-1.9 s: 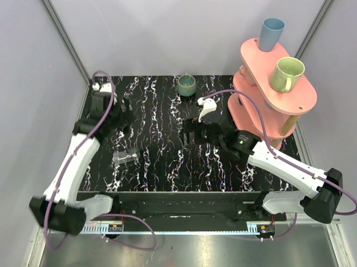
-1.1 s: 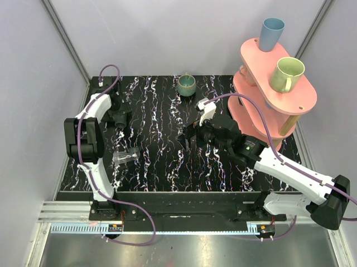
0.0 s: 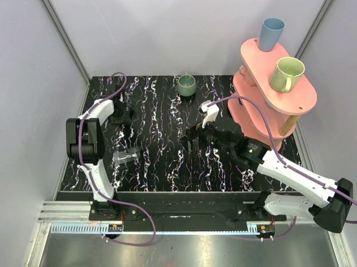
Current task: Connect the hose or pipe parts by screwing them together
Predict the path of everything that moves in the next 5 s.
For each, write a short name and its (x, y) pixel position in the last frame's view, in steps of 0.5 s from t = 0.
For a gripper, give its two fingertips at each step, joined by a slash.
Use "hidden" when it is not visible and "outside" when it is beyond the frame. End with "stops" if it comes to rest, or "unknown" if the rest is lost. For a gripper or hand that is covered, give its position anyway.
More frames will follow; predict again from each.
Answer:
clear plastic elbow pipe: (127, 156) (127, 156) (127, 156) (135, 153) (139, 151) (139, 151) (139, 151) (148, 150) (155, 150) stops
left gripper: (123, 123)/(134, 115) (128, 136)/(140, 128) (133, 149)/(146, 142) (138, 148)/(150, 144) (148, 140)/(161, 134) (130, 140)/(143, 135) (125, 151)/(138, 147) (133, 154)/(146, 149) (149, 149)/(159, 145) (156, 136)/(163, 135) (158, 138)/(162, 137)
right gripper: (189, 152)/(179, 140) (190, 154)/(180, 141) (192, 155)/(182, 142) (191, 156)/(181, 143) (190, 157)/(180, 145) (187, 157)/(178, 146) (183, 158)/(175, 147) (182, 158)/(175, 147) (183, 157)/(175, 147) (184, 156)/(175, 146) (186, 156)/(176, 145)

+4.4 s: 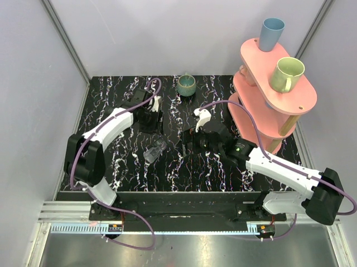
clear plastic elbow pipe: (155, 150) (155, 149) (157, 147) (163, 142) (168, 139) (172, 137) (172, 134) (169, 133) (170, 138) stops
left gripper: (156, 135)/(163, 134) (157, 138)/(163, 137) (159, 136)/(164, 134) (161, 132)/(165, 129) (163, 129)/(166, 126) (164, 128)/(166, 124) (162, 129)/(164, 125) (161, 131)/(162, 127) stops
right gripper: (184, 156)/(175, 146) (185, 156)/(176, 145) (183, 153)/(174, 142) (175, 144)/(170, 136) (172, 141)/(170, 135) (175, 142)/(173, 137) (175, 143)/(179, 133) (173, 143)/(182, 125) (169, 143)/(173, 119) (166, 143)/(169, 119) (165, 139)/(167, 121)

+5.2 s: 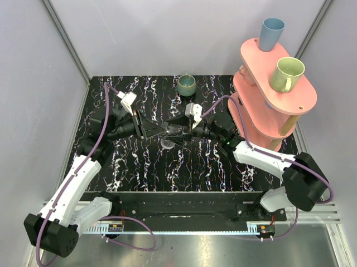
clear plastic elbow pipe: (170, 136) (181, 140) (188, 142) (187, 143) (187, 144) (186, 144) (187, 144) (189, 142) stops
dark gray tee pipe fitting: (120, 113) (120, 113) (120, 113) (120, 113) (123, 111) (124, 110) (144, 115) (157, 128) (157, 128) (158, 127) (157, 123)
left gripper: (163, 132)/(165, 128) (132, 117)/(137, 112) (110, 107)/(119, 101) (125, 119)/(135, 112) (140, 120)/(151, 114) (122, 100)/(132, 92) (144, 111)/(156, 106) (156, 123)/(168, 120) (147, 130)/(158, 124) (147, 139)/(157, 133) (142, 119)/(151, 112)
right gripper: (165, 138)/(167, 121) (175, 142)/(178, 126) (181, 145)/(186, 129) (180, 145)/(185, 129) (179, 145)/(184, 130) (178, 146)/(184, 130) (179, 146)/(184, 130) (182, 145)/(187, 129) stops

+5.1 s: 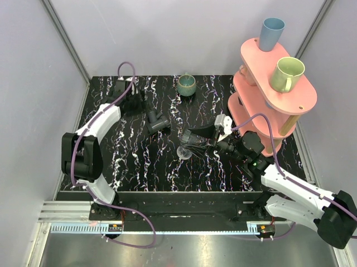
clear plastic elbow pipe: (191, 144) (191, 145) (191, 145) (191, 145) (191, 145) (191, 145) (191, 145) (189, 145) (186, 143) (182, 137) (179, 132)
dark gray tee pipe fitting: (157, 122) (157, 122) (152, 130) (146, 140) (146, 141) (146, 141) (146, 142) (145, 140) (146, 131) (149, 127) (151, 128)
left gripper: (141, 113)/(150, 106) (159, 107)/(171, 102) (167, 126)/(178, 123) (153, 138)/(164, 132) (140, 136)/(151, 128) (137, 142)/(149, 133) (135, 148)/(147, 138) (135, 147)/(146, 137) (139, 142)/(146, 130) (144, 138)/(148, 126) (148, 137)/(150, 128)
right gripper: (183, 146)/(188, 130) (184, 147)/(189, 131) (184, 147)/(189, 131) (184, 147)/(189, 131) (183, 147)/(189, 131) (183, 147)/(189, 131) (183, 147)/(189, 131) (182, 147)/(187, 131) (178, 146)/(183, 130) (176, 144)/(179, 127) (175, 141)/(175, 123)

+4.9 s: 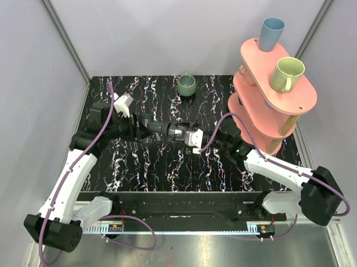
clear plastic elbow pipe: (179, 132) (176, 133) (172, 133) (170, 133) (168, 136) (168, 134) (169, 131) stops
dark gray tee pipe fitting: (152, 128) (150, 130) (148, 131) (147, 130) (146, 127) (146, 122) (146, 119) (144, 117) (142, 115) stops
left gripper: (148, 137)/(150, 127) (147, 139)/(149, 130) (146, 140)/(147, 131) (144, 139)/(145, 129) (143, 139)/(143, 126) (143, 135)/(139, 122) (144, 132)/(136, 119) (144, 130)/(134, 117) (144, 128)/(130, 114) stops
right gripper: (175, 141)/(175, 123) (173, 142)/(174, 125) (169, 142)/(169, 124) (167, 141)/(168, 123) (166, 138)/(166, 123) (165, 133)/(167, 119) (165, 128)/(168, 116) (164, 124)/(167, 116) (163, 120)/(166, 115) (164, 120)/(167, 114) (165, 119)/(168, 114)

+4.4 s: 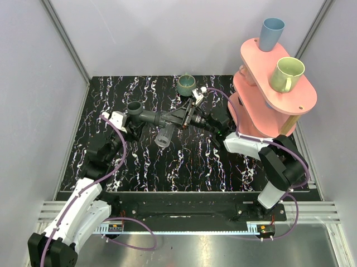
clear plastic elbow pipe: (166, 130) (166, 130) (167, 130) (168, 129) (172, 123) (178, 117) (185, 116) (190, 124) (191, 128) (189, 130) (183, 135)
dark gray tee pipe fitting: (142, 115) (143, 114) (144, 113) (145, 112) (149, 107) (154, 101) (159, 104) (164, 116) (163, 120) (161, 123) (156, 123)
left gripper: (143, 126)/(129, 113) (144, 125)/(129, 113) (144, 124)/(129, 113) (145, 124)/(129, 113) (150, 131)/(133, 116) (151, 135)/(131, 123) (141, 136)/(147, 124) (141, 128)/(149, 119) (156, 126)/(160, 120) (158, 127)/(162, 121) (155, 128)/(153, 121)
right gripper: (163, 120)/(166, 114) (165, 119)/(168, 114) (167, 119)/(169, 113) (169, 117)/(171, 111) (173, 111)/(175, 106) (177, 105)/(180, 101) (183, 117)/(186, 103) (185, 133)/(187, 112) (184, 138)/(187, 117) (183, 139)/(185, 117) (179, 131)/(182, 119)

